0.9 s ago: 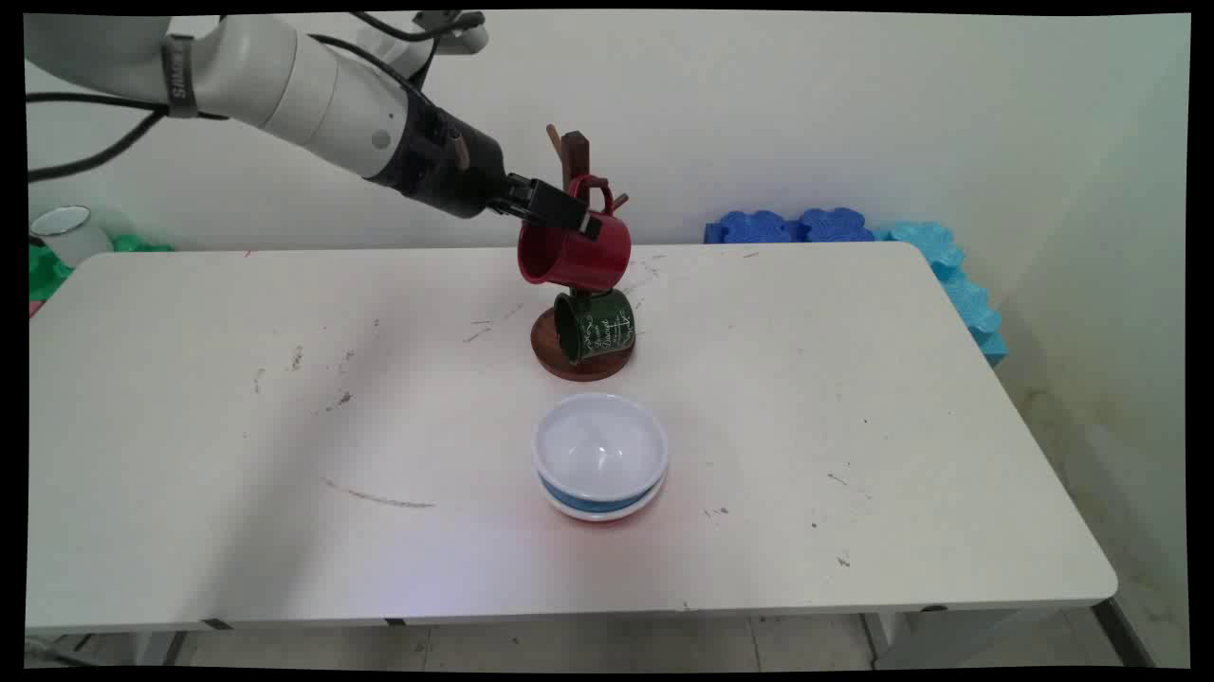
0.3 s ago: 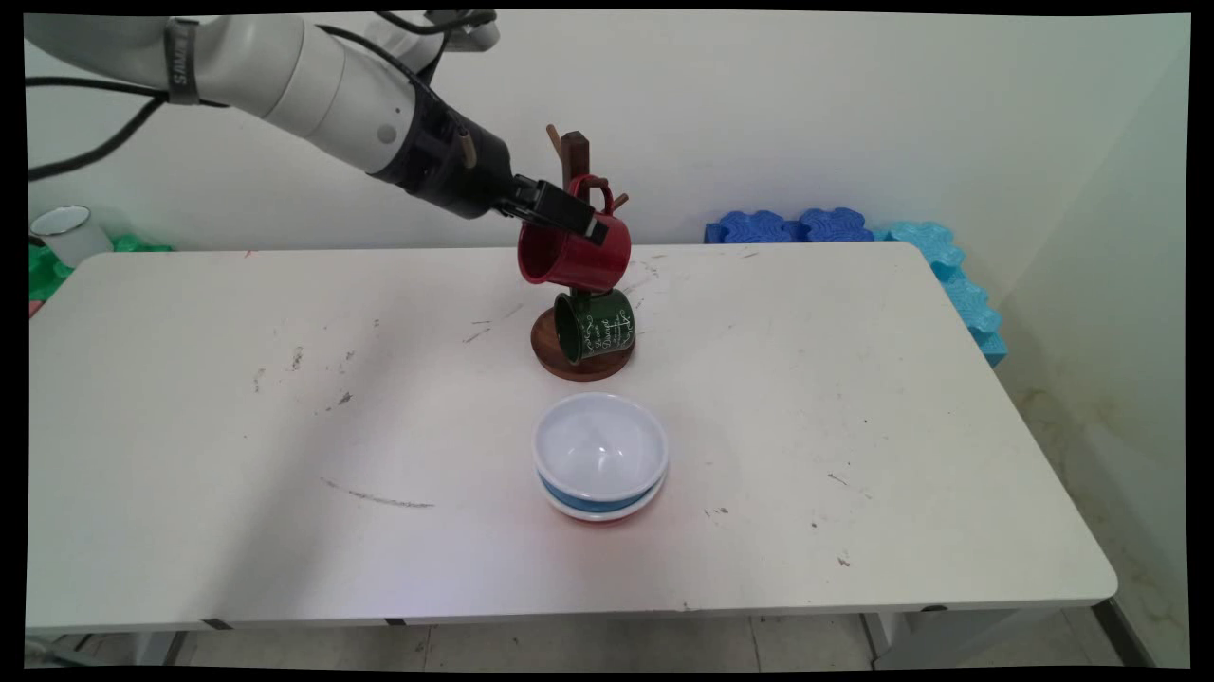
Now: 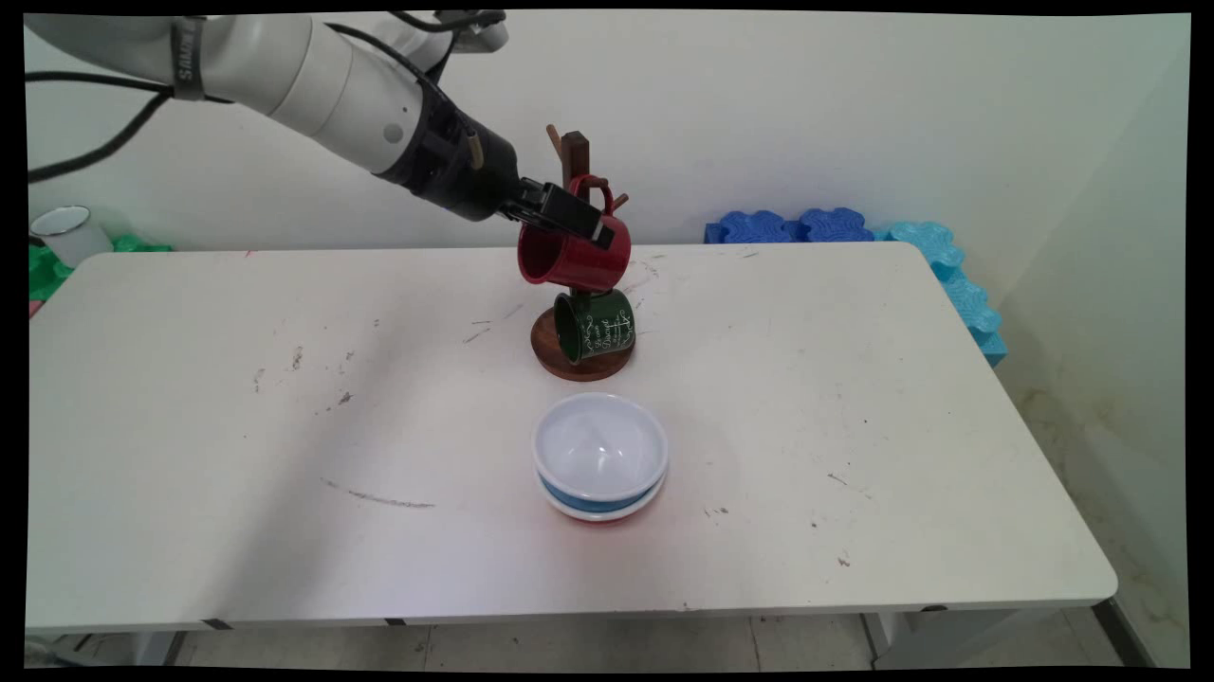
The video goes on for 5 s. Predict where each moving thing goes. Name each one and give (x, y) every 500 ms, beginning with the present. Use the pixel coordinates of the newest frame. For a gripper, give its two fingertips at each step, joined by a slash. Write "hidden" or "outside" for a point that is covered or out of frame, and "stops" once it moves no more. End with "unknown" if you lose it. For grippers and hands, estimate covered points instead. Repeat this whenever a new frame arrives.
red mug: (575, 244) (575, 244) (575, 244) (577, 237) (573, 229) (578, 222) (589, 225) (599, 232) (584, 248) (534, 274) (478, 294)
robot gripper: (611, 241)/(586, 214) (618, 247)/(592, 220) (615, 251)/(594, 226) (595, 247)/(585, 226) (590, 241)/(581, 220) (594, 237)/(586, 216) (606, 238)/(596, 217) (616, 245)/(604, 224) (599, 264)/(589, 240) (544, 293)/(539, 267) (484, 316)/(484, 288)

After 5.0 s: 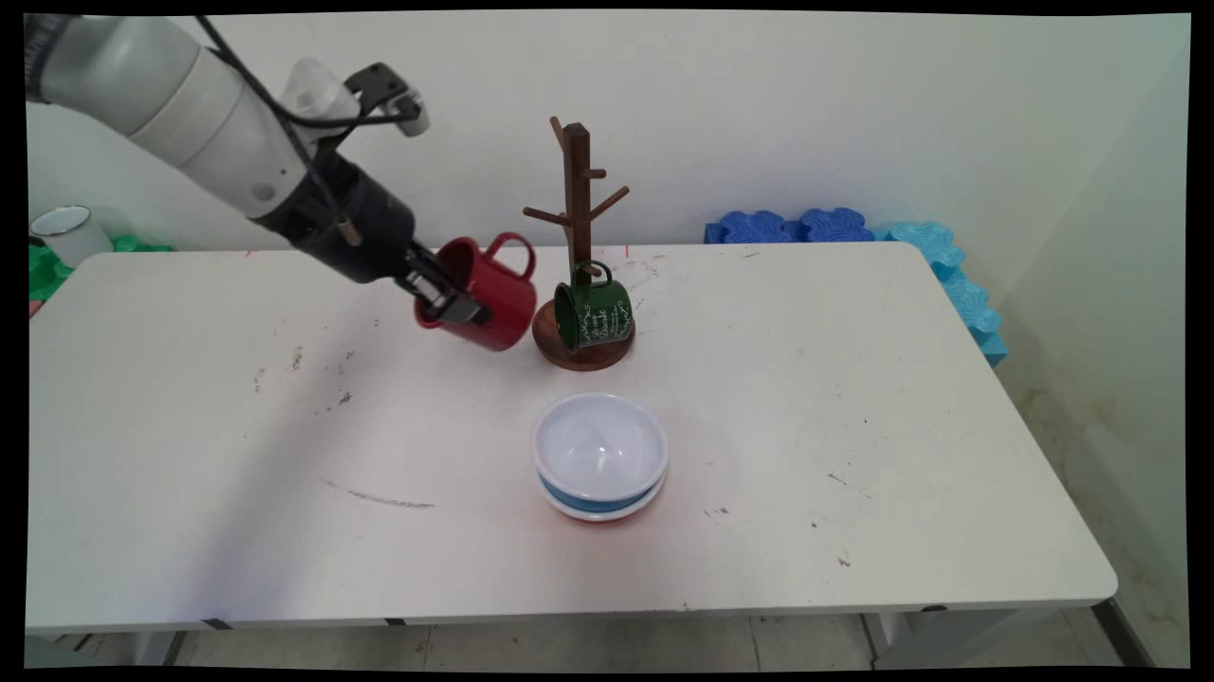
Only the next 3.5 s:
red mug: (478, 294) (439, 301) (432, 301) (427, 301) (434, 300) (440, 302) (441, 310) (440, 316)
robot gripper: (484, 316)/(484, 288) (443, 325)/(446, 295) (429, 325)/(438, 295) (418, 324)/(433, 294) (422, 324)/(439, 294) (426, 325)/(444, 295) (418, 337)/(443, 297) (410, 349)/(440, 299)

